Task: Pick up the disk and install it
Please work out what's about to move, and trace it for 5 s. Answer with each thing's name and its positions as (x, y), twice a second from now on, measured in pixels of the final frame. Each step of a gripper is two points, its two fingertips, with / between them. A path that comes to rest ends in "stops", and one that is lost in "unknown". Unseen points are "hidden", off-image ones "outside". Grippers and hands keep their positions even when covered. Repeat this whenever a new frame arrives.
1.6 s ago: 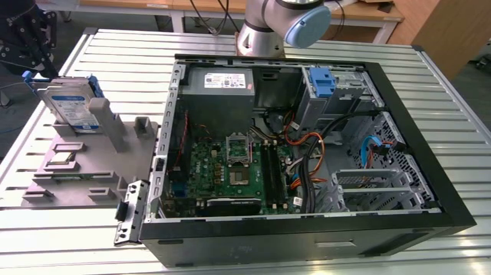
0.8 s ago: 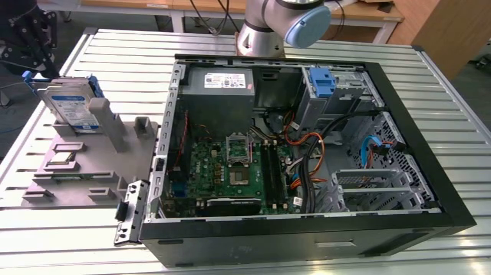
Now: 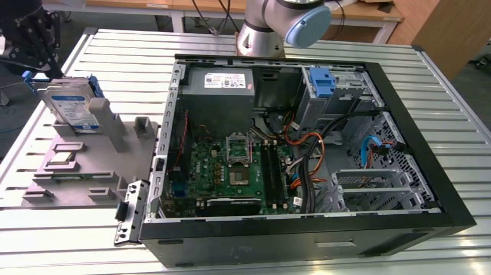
gripper: (55, 81)/(55, 81) (55, 80)/(55, 80) (55, 80)/(55, 80) (55, 80)/(55, 80) (55, 80)/(55, 80) (57, 77)/(53, 83) (59, 74)/(50, 86) (61, 72)/(48, 88) (61, 73)/(50, 90) (62, 74)/(51, 91) (62, 77)/(52, 93)

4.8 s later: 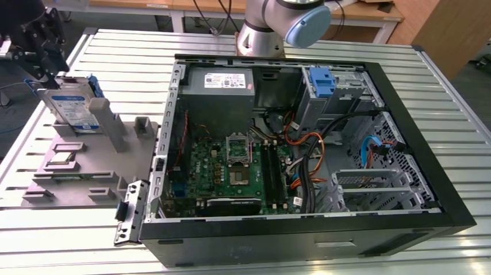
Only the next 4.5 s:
gripper: (62, 76)/(52, 92) (63, 78)/(53, 95) (64, 80)/(55, 97) (66, 81)/(57, 98) (66, 82)/(58, 99) stops

